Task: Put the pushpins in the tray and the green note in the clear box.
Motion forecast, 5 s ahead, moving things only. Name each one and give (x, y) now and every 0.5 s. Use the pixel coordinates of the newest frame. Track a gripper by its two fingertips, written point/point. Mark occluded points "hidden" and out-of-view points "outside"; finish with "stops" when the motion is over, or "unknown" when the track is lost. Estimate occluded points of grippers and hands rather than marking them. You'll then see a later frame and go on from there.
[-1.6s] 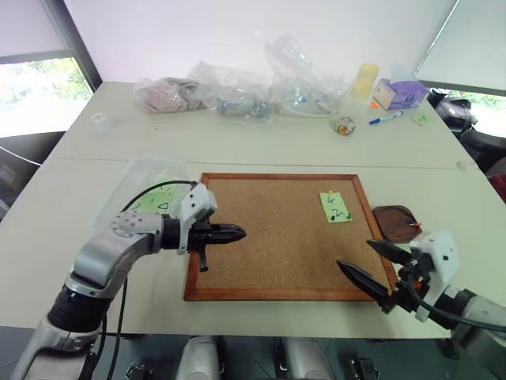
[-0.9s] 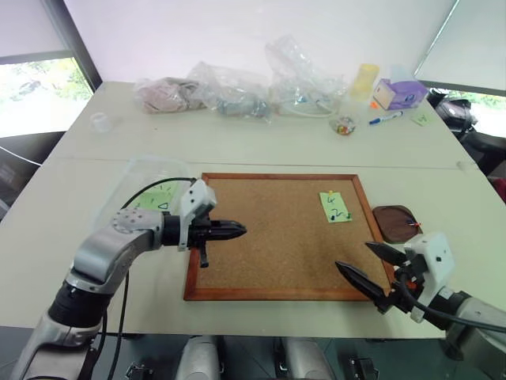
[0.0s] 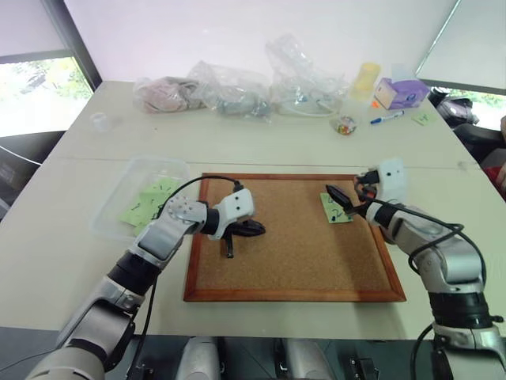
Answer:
right gripper: (326, 185)/(356, 177) (326, 187)/(345, 182) (327, 188)/(335, 187) (348, 196)/(352, 195) (381, 211)/(385, 210) (400, 218)/(404, 217) (394, 210)/(399, 211) (376, 208)/(388, 209) (344, 212)/(360, 211) (350, 214)/(353, 213) (379, 199)/(383, 199)

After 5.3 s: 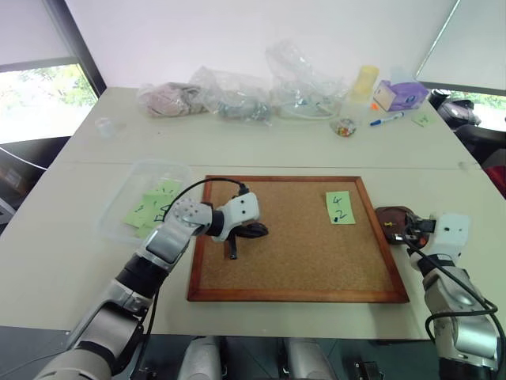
green paper note: (341, 207) (341, 207) (341, 207) (341, 207) (341, 207) (343, 205) (349, 195) (350, 184) (351, 179) stops
left gripper: (269, 233)/(267, 230) (269, 233)/(267, 230) (269, 233)/(267, 230) (269, 233)/(267, 230) (269, 233)/(267, 230) (271, 231)/(269, 228) (280, 223)/(277, 216) (321, 178)/(318, 174) (356, 171)/(349, 168) (351, 174)/(348, 173) (349, 176)/(348, 175)
right gripper: (406, 215)/(409, 214) (390, 220)/(413, 218) (394, 195)/(433, 197) (326, 213)/(354, 207) (329, 218)/(340, 215) (336, 214)/(339, 213) (348, 199)/(351, 198) (352, 188)/(355, 187) (354, 182)/(357, 181) (355, 179)/(359, 178) (378, 171)/(382, 170)

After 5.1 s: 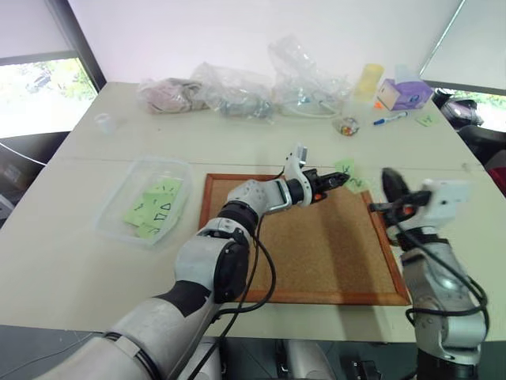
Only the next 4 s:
green paper note: (351, 177) (355, 200) (353, 200) (353, 198) (353, 196) (338, 184) (197, 131) (166, 190) (166, 193)
left gripper: (349, 177)/(348, 175) (351, 200)/(349, 199) (349, 201)/(348, 199) (349, 198)/(348, 197) (349, 195)/(349, 194) (335, 183)/(334, 181) (195, 131)/(193, 129) (165, 188)/(164, 187) (168, 184)/(148, 171)
right gripper: (383, 169)/(387, 168) (406, 215)/(409, 214) (379, 216)/(409, 215) (388, 210)/(407, 210) (396, 204)/(405, 206) (381, 197)/(420, 192) (286, 234)/(311, 207) (277, 241)/(299, 214) (285, 241)/(307, 213)

